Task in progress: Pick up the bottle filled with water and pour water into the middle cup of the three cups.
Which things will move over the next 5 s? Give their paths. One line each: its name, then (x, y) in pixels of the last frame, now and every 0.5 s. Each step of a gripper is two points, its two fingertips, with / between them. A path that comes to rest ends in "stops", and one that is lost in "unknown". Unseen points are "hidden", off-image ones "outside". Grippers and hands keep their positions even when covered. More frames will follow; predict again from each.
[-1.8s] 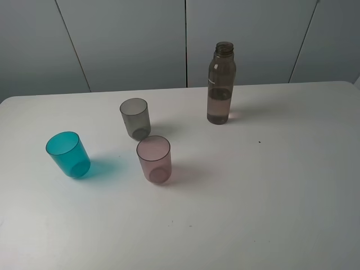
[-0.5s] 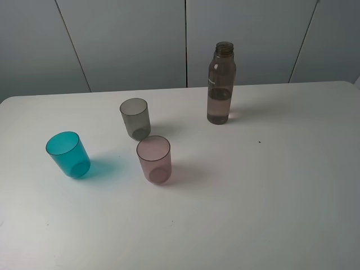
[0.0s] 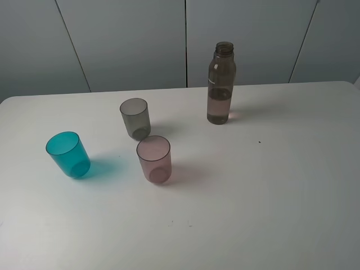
black robot gripper: outside outside outside outside outside outside (237, 120)/(238, 113) (216, 118)/(222, 106) (210, 111)/(220, 99) (204, 103)/(219, 92) (199, 96)/(217, 85)

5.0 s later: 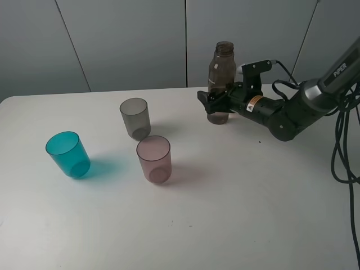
translucent brown bottle: (221, 86) (221, 86) (221, 86) (220, 86) (216, 77) (200, 64) (184, 63) (176, 65) (175, 76) (177, 82) (179, 81)
black robot gripper: (199, 95)/(217, 84) (197, 94)/(217, 83) (197, 93)/(217, 83) (199, 92)/(217, 84) (197, 85)/(214, 77) (185, 77)/(203, 65) (175, 77)/(191, 62) (172, 81)/(184, 61) (175, 90)/(181, 67) (180, 94)/(180, 70) (185, 92)/(181, 68)

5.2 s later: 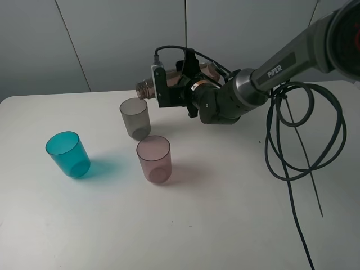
translucent brown bottle: (179, 80) (181, 79) (181, 76) (180, 74) (179, 71) (175, 68) (172, 65) (170, 60) (172, 56) (193, 48) (214, 41)
black robot gripper: (186, 92)/(181, 68) (188, 89)/(180, 67) (188, 86)/(179, 65) (189, 84)/(178, 63) (188, 80)/(176, 60) (185, 76)/(172, 57) (183, 72)/(168, 55) (181, 68)/(165, 51) (181, 63)/(167, 48) (189, 56)/(191, 43) (198, 48)/(214, 38)

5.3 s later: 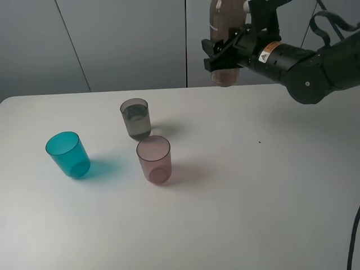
translucent brown bottle: (227, 37) (255, 60) (258, 83) (256, 88) stops
black robot gripper: (203, 43)/(229, 34) (231, 68)/(255, 61) (236, 88)/(258, 83) (235, 92)/(257, 87) (232, 93)/(262, 86) (250, 102)/(290, 94) (297, 43)/(302, 37) outside outside outside outside

